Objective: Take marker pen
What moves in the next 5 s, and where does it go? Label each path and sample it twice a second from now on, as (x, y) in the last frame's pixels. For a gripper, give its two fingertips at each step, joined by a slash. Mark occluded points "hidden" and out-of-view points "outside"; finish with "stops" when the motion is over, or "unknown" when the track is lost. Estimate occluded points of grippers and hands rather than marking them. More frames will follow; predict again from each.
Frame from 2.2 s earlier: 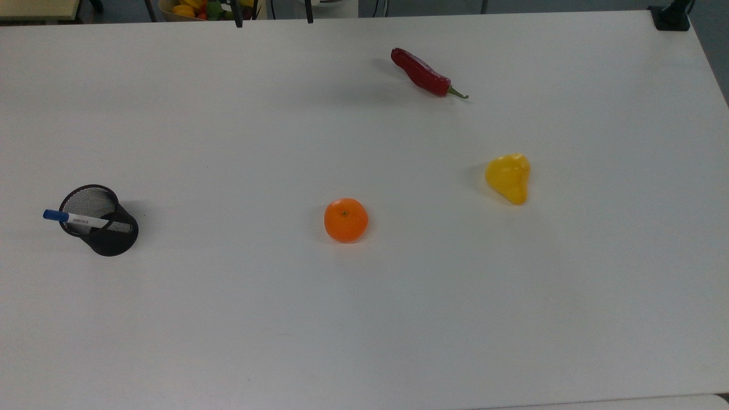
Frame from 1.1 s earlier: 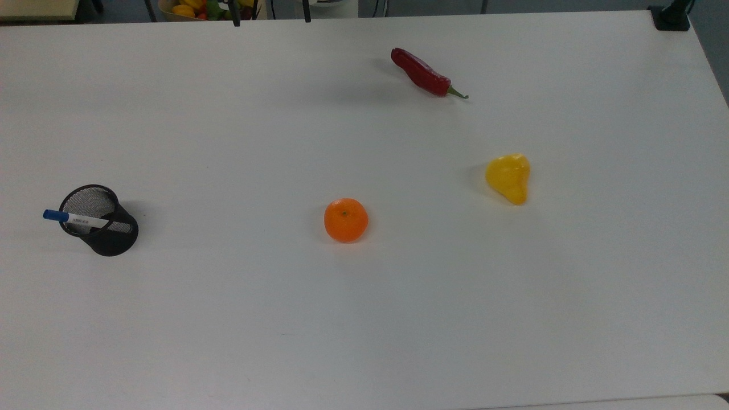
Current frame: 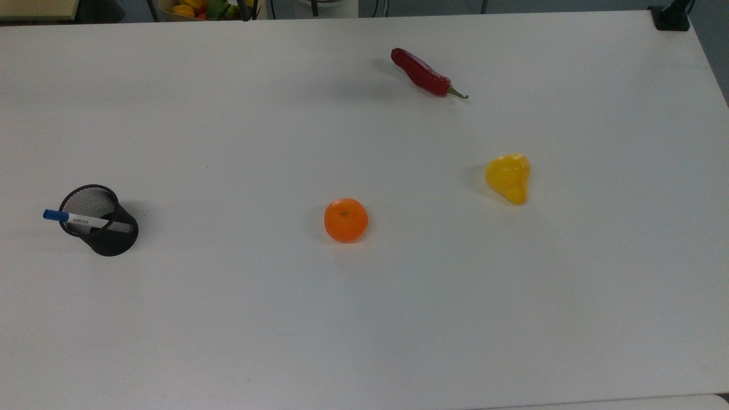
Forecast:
white marker with blue cap: (87, 221) (87, 221) (87, 221) (87, 221) (87, 221) (87, 221) (86, 221) (85, 219) (85, 219) (76, 219) (51, 200)
gripper: (248, 18)/(312, 13) (207, 42)/(269, 50) (148, 89)/(200, 112) (97, 119)/(138, 152) (66, 146)/(94, 181) (47, 183)/(65, 208) (53, 206)/(66, 222) (53, 211)/(65, 227) (56, 219)/(63, 228) (52, 221)/(56, 227) (10, 197)/(14, 203)

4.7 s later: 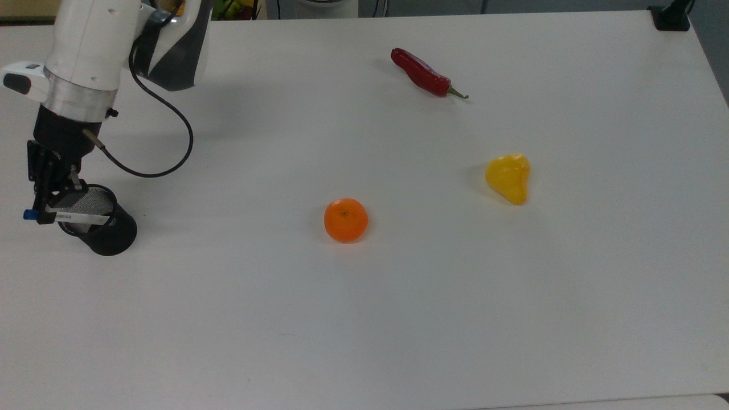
white marker with blue cap: (69, 218) (37, 187) (60, 160) (169, 146) (265, 136) (319, 111) (337, 117) (353, 135) (361, 142) (379, 147) (369, 147)
gripper: (39, 216)/(43, 223) outside (10, 151)/(15, 157) (136, 145)/(143, 151) (247, 145)/(255, 151) (314, 128)/(324, 131) (333, 140)/(343, 139) (351, 158)/(359, 157) (359, 166)/(368, 165) (344, 165)/(380, 163) (318, 123)/(371, 122)

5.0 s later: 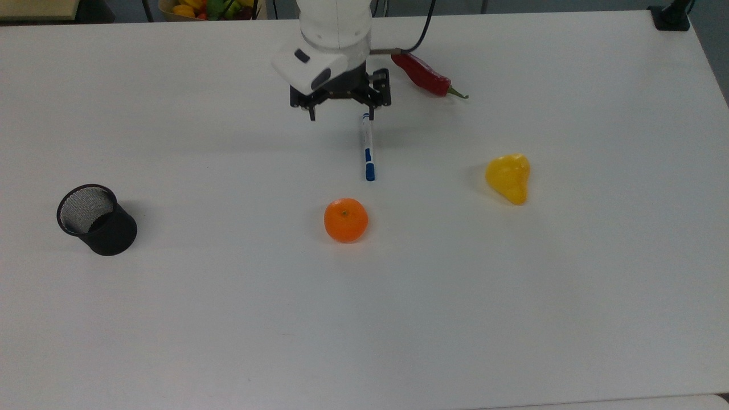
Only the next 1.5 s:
gripper: (316, 117)/(369, 117) (290, 42)/(349, 45) (271, 4)/(334, 6) (253, 24)/(318, 16)

